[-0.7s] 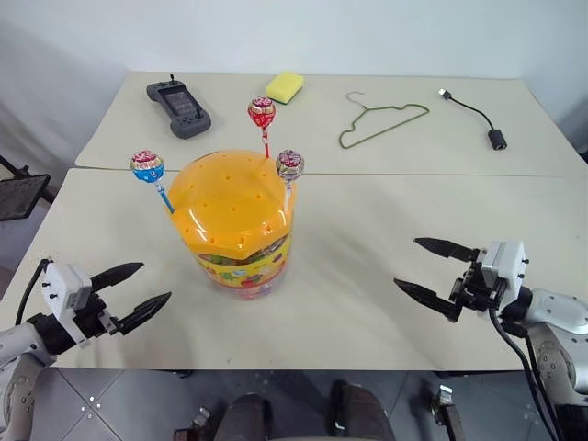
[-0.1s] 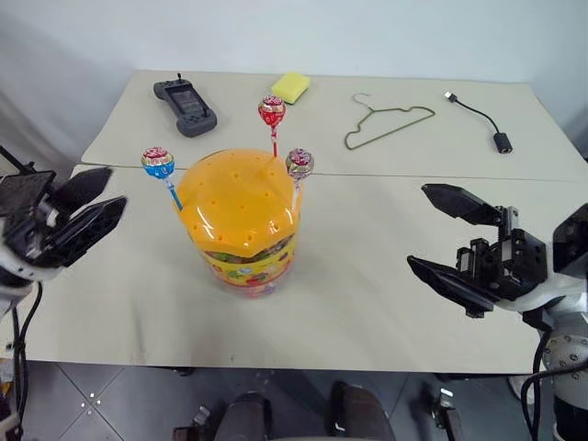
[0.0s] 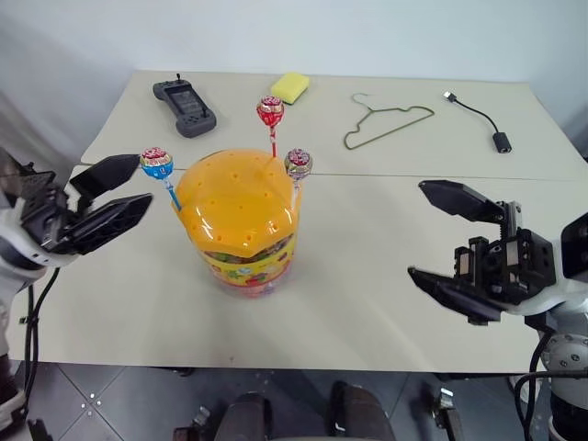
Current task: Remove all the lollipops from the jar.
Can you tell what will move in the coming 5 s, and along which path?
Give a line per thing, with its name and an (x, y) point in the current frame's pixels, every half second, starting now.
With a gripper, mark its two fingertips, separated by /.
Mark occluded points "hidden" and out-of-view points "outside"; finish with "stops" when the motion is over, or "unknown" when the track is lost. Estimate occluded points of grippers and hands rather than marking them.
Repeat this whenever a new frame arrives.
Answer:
blue lollipop: (161, 173) (114, 158) (67, 144) (75, 245) (94, 306) (87, 310) (81, 315) (81, 316) stops
purple lollipop: (298, 171) (290, 174) (282, 176) (280, 176) (291, 174) (280, 174) (270, 174) (261, 169) stops
red lollipop: (270, 118) (266, 118) (261, 118) (259, 119) (272, 117) (257, 117) (249, 118) (249, 118) (248, 118) (246, 118) (243, 118)
left gripper: (141, 154)/(153, 195) (112, 149)/(120, 174) (84, 143)/(87, 153) (90, 245)/(92, 248) (103, 275)/(108, 283) (104, 187)/(118, 217) (145, 156)/(151, 190) (154, 135)/(165, 165) (138, 150)/(146, 181) (97, 184)/(93, 215) (60, 201)/(44, 236)
right gripper: (419, 184)/(408, 268) (395, 197)/(393, 282) (371, 210)/(377, 297) (351, 247)/(370, 331) (345, 245)/(360, 317) (323, 170)/(321, 230) (276, 169)/(266, 201) (272, 188)/(271, 195) (287, 184)/(283, 210) (271, 173)/(262, 216) (260, 180)/(253, 208)

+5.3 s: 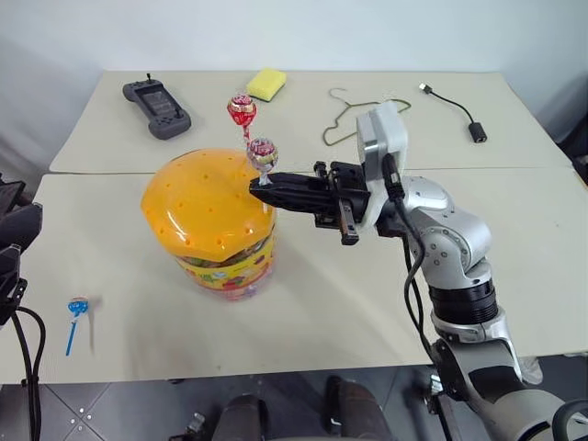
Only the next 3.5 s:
purple lollipop: (263, 164) (390, 151) (451, 261) (429, 255) (407, 250) (390, 245) stops
red lollipop: (243, 118) (248, 118) (241, 117) (237, 118) (234, 119) (231, 120) (347, 178) (464, 235)
left gripper: (40, 204)/(19, 247) (89, 200)/(76, 251) (141, 217)/(140, 267) (116, 200)/(116, 243) (90, 184)/(92, 219) (73, 168)/(78, 197) (103, 190)/(102, 230) (132, 211)/(125, 263)
right gripper: (251, 182)/(249, 188) (379, 171)/(377, 175) (460, 263)/(456, 275) (380, 216)/(373, 229) (300, 169)/(290, 184) (228, 137)/(225, 144) (347, 189)/(344, 195) (466, 242)/(463, 245)

